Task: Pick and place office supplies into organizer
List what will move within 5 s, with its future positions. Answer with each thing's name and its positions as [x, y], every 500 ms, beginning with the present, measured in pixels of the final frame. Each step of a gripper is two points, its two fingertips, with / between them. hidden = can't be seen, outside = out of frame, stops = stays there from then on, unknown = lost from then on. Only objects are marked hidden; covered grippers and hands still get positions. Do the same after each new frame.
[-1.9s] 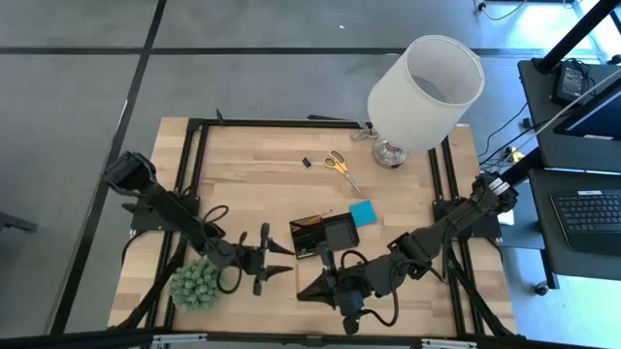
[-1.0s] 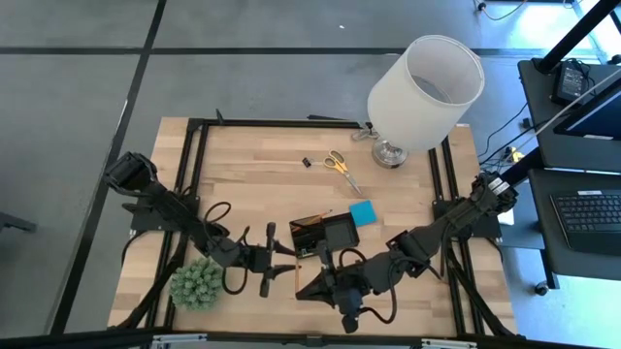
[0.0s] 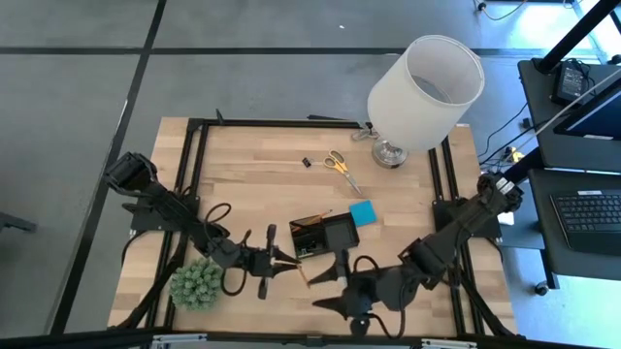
orange pencil: [302, 271] [309, 248] [312, 230] [302, 216] [296, 206] [299, 211] [301, 217] [300, 220] [299, 223] stops
robot's left gripper: [302, 264]/[302, 265] [304, 240]/[304, 242] [288, 203]/[288, 204] [278, 184]/[278, 184] [285, 190]/[284, 189] [289, 197]/[288, 196] [292, 203]/[291, 203] [294, 206]/[292, 205] [295, 209]/[292, 208] [290, 216]/[288, 218] [280, 213]/[281, 218]
robot's right gripper: [314, 304]/[309, 285] [349, 278]/[350, 254] [367, 268]/[370, 247] [367, 264]/[372, 246] [365, 263]/[370, 245] [365, 263]/[370, 245] [364, 264]/[369, 245] [363, 263]/[369, 244] [363, 263]/[369, 244] [365, 262]/[370, 244] [369, 269]/[373, 250]

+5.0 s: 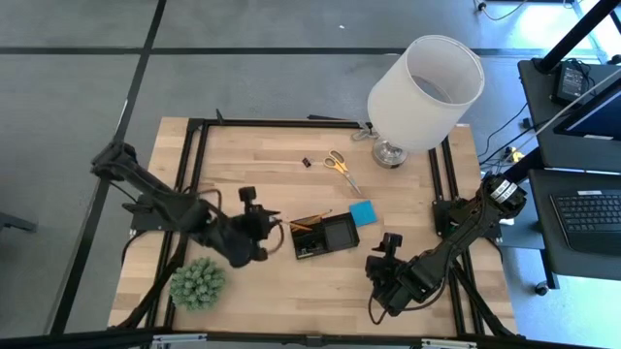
robot's left gripper: [280, 213]/[281, 218] [288, 186]/[289, 191] [295, 165]/[296, 170] [291, 166]/[292, 170] [293, 154]/[293, 159] [300, 145]/[301, 149] [303, 140]/[303, 149] [305, 135]/[306, 145] [310, 139]/[309, 148] [311, 143]/[309, 152] [313, 145]/[311, 153]
robot's right gripper: [369, 269]/[373, 250] [369, 248]/[371, 230] [372, 232]/[374, 215] [376, 228]/[377, 210] [371, 214]/[372, 196] [364, 209]/[365, 191] [364, 211]/[365, 193] [364, 211]/[365, 192] [364, 207]/[365, 188] [363, 201]/[366, 183] [363, 200]/[366, 182]

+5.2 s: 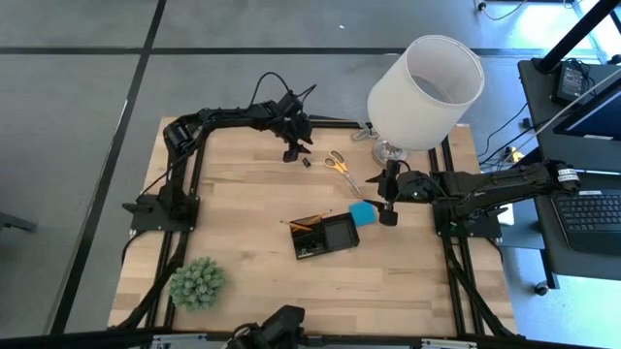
small dark pencil sharpener: [307, 162] [307, 162] [307, 162] [309, 160] [308, 153] [307, 153] [316, 202] hidden hidden hidden hidden
robot's left gripper: [313, 145]/[311, 153] [313, 153]/[311, 160] [312, 157]/[310, 164] [312, 156]/[312, 160] [312, 156]/[312, 156] [308, 147]/[308, 147] [317, 200]/[317, 200] [316, 245]/[316, 245] stops

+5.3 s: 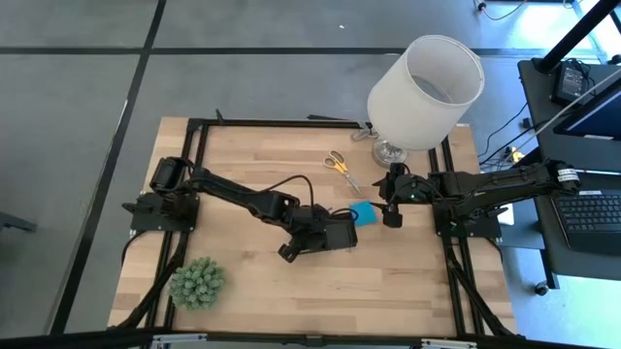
robot's left gripper: [318, 242]/[316, 244] [316, 233]/[315, 235] [315, 190]/[314, 192] [310, 166]/[310, 167] [299, 153]/[298, 156] [295, 155]/[294, 158] stops
robot's right gripper: [370, 203]/[372, 186] [367, 202]/[370, 185] [354, 199]/[358, 181] [350, 181]/[358, 166] [343, 178]/[352, 165] [340, 177]/[349, 165] [338, 175]/[348, 164] [336, 178]/[345, 167] stops

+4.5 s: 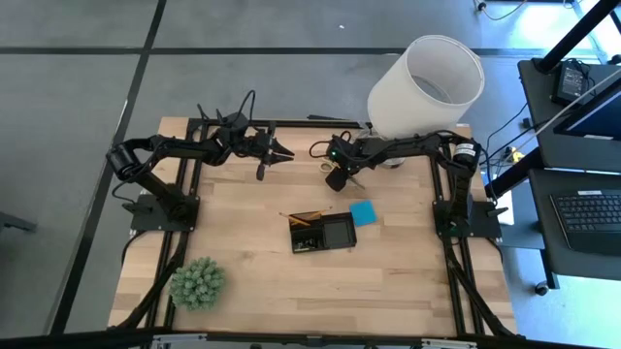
yellow-handled scissors: [342, 173] [342, 173] [342, 172] [338, 168] [340, 164] stops
robot's left gripper: [295, 156]/[294, 159] [295, 157]/[294, 159] [295, 156]/[294, 159] [295, 156]/[294, 159] [301, 158]/[300, 162] [311, 151]/[311, 156] [312, 150]/[313, 155] [313, 148]/[316, 153] [318, 148]/[321, 153] [323, 151]/[325, 154] [324, 152]/[324, 153]
robot's right gripper: [340, 176]/[345, 170] [340, 175]/[344, 170] [338, 174]/[341, 169] [335, 167]/[339, 160] stops

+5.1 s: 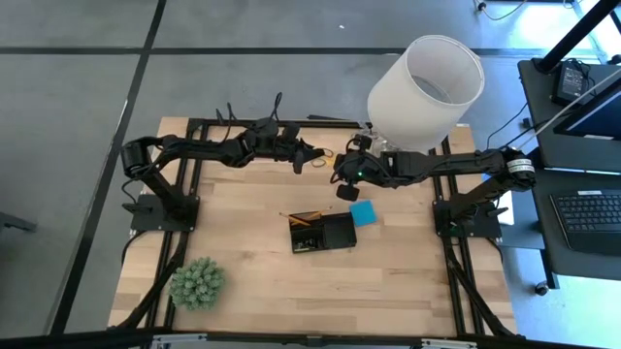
yellow-handled scissors: [336, 161] [332, 165] [320, 167] [303, 182] [296, 198] [295, 209] [297, 213] stops
robot's left gripper: [324, 152]/[324, 153] [323, 153]/[323, 154] [313, 155]/[313, 157] [304, 172]/[304, 173] [297, 199]/[296, 201] [298, 206]/[298, 208] [301, 210]/[300, 212] [301, 205]/[300, 210] [301, 193]/[299, 202] [297, 173]/[296, 182] [294, 159]/[294, 168]
robot's right gripper: [335, 166]/[338, 158] [342, 175]/[346, 160] [368, 182]/[377, 164] [374, 185]/[383, 168] [376, 183]/[385, 167] [373, 181]/[383, 166] [372, 181]/[381, 165] [372, 181]/[381, 165] [373, 181]/[381, 165] [367, 200]/[372, 183] [371, 203]/[373, 186]

